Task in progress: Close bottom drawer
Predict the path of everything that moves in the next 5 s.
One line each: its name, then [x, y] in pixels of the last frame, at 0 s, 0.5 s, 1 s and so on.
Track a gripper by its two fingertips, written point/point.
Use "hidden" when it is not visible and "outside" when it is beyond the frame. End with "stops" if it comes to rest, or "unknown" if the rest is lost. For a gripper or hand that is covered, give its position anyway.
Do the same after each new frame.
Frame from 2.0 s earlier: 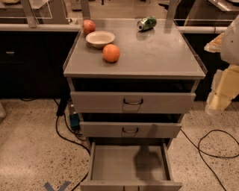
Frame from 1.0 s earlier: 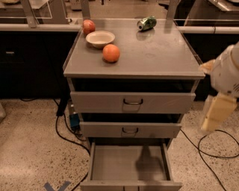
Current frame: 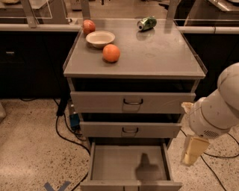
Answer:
robot gripper with tan fingers: [182, 104]/[185, 164] [180, 112]/[182, 168] [177, 120]/[180, 173] [175, 127]/[177, 177] [172, 131]/[174, 181] [170, 136]/[172, 184] [166, 140]/[168, 187] [166, 146]/[167, 190] [165, 148]/[167, 190] [164, 152]/[165, 190] [162, 155]/[163, 190]

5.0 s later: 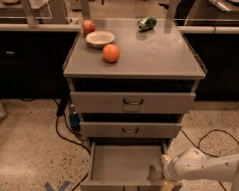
grey drawer with black handle: [130, 167] [130, 167] [130, 167] [130, 167] [130, 167] [130, 167] [130, 167] [130, 166] [130, 165] [129, 163] [129, 162]
robot gripper with tan fingers: [162, 155]/[163, 190] [160, 161]/[161, 190] [159, 170]/[159, 190] [158, 170]/[158, 190] [156, 170]/[156, 190] [157, 162]/[157, 190] [158, 159]/[157, 190] [158, 156]/[156, 188] [157, 153]/[156, 186] [157, 151]/[156, 184] [156, 148]/[155, 182]

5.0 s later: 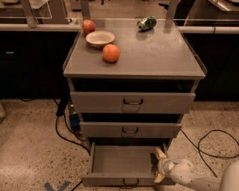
grey drawer with black handle: [129, 162] [129, 160] [129, 159] [129, 158] [129, 156] [129, 155] [130, 153] stops
robot gripper with tan fingers: [156, 148]/[155, 182] [156, 148]/[154, 180] [155, 147]/[153, 178] [154, 146]/[152, 178] [154, 146]/[151, 176] [153, 146]/[151, 174] [153, 146]/[150, 171] [154, 153]/[152, 168] [158, 159]/[156, 167] [160, 164]/[159, 167] [153, 168]/[152, 170]

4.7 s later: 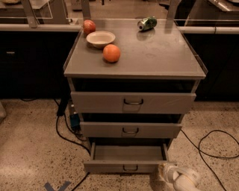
grey drawer with black handle: [130, 151] [130, 151] [130, 151] [129, 150] [129, 148] [129, 147] [129, 144] [129, 143] stops
robot gripper with tan fingers: [160, 165]/[159, 168] [149, 169]/[148, 172] [146, 171]/[144, 173] [146, 171]/[144, 173] [145, 170]/[142, 172] [142, 169]/[140, 171] [143, 169]/[140, 170] [149, 163]/[134, 178] [151, 162]/[132, 180] [149, 163]/[134, 177] [143, 167]/[138, 170]

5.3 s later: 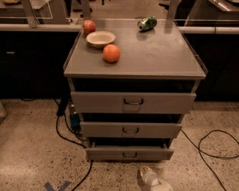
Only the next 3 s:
grey drawer with black handle: [129, 141] [129, 141] [129, 141] [129, 139] [128, 138] stops
robot gripper with tan fingers: [143, 167]/[141, 169] [143, 165]/[141, 166] [143, 161]/[141, 163] [143, 156]/[140, 158] [142, 154]/[139, 156] [141, 152]/[139, 154] [141, 151]/[138, 153]

